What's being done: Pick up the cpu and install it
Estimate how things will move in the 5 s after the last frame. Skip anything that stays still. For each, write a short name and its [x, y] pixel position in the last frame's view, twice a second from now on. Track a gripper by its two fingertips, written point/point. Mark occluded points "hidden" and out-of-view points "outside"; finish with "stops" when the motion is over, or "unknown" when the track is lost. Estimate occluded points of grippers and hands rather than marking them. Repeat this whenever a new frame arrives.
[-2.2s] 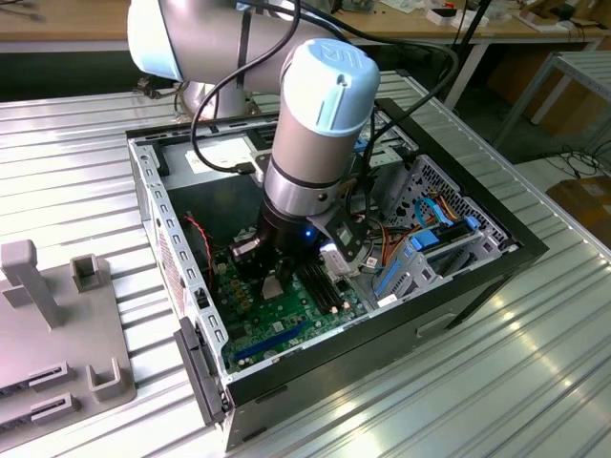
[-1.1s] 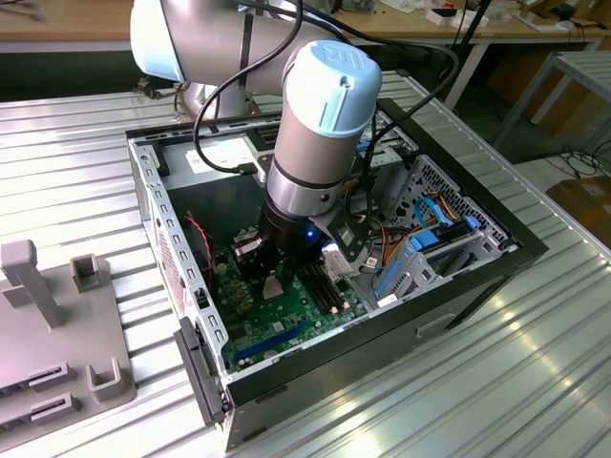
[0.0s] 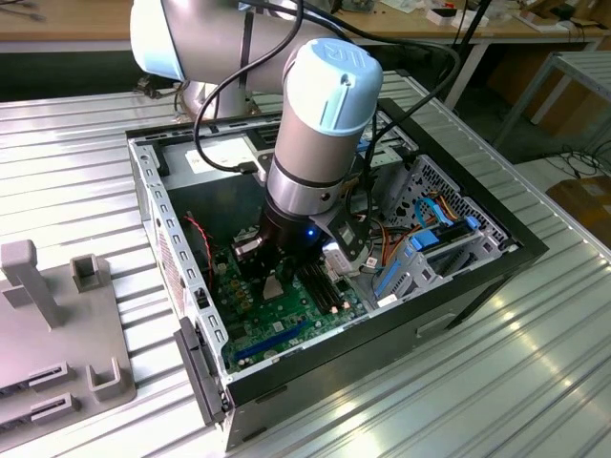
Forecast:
gripper: [286, 278]/[260, 287] [286, 278]/[260, 286] [286, 277]/[260, 285] [286, 276]/[260, 284] [284, 277]/[263, 284] [277, 276]/[271, 278] [272, 277]/[272, 277] [272, 277]/[272, 277] [272, 277]/[272, 277] [273, 277]/[273, 277] [283, 274]/[282, 274]

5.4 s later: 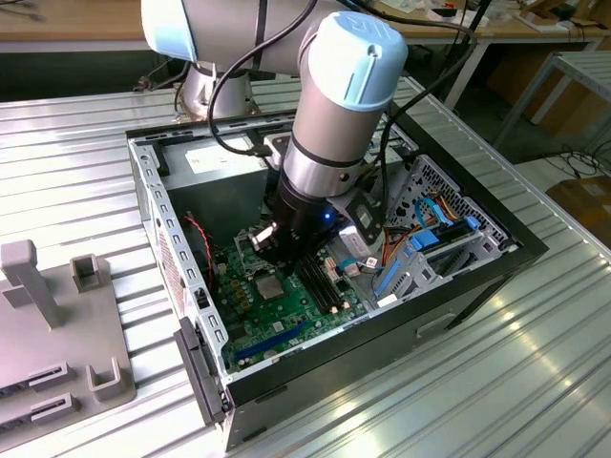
gripper: [285, 271]/[285, 272] [287, 265]/[287, 265] [290, 261]/[290, 261] [294, 257]/[294, 257] [297, 253]/[297, 253] stops

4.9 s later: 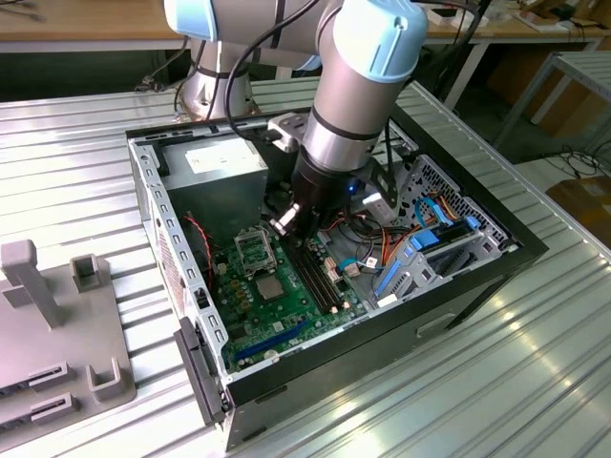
gripper: [298, 251]/[298, 251] [298, 252]/[298, 252] [300, 252]/[300, 252] [300, 250]/[299, 250] [297, 243]/[296, 244] [294, 238]/[294, 238] stops

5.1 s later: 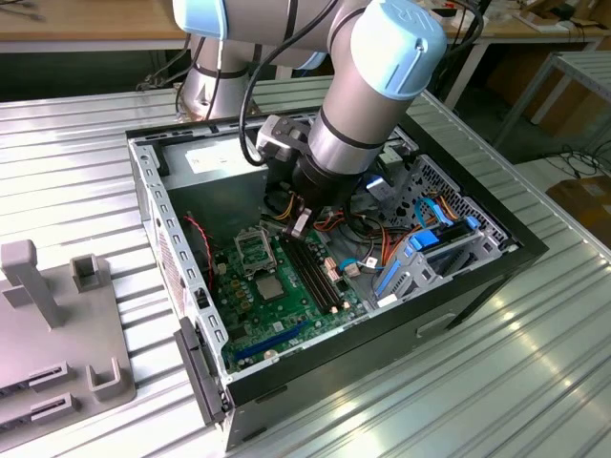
gripper: [291, 238]/[291, 238] [291, 238]/[291, 238] [291, 238]/[291, 238] [289, 235]/[289, 235] [287, 232]/[286, 232] [284, 231]/[284, 231] [281, 232]/[281, 232] [280, 232]/[280, 232] [278, 232]/[278, 232] stops

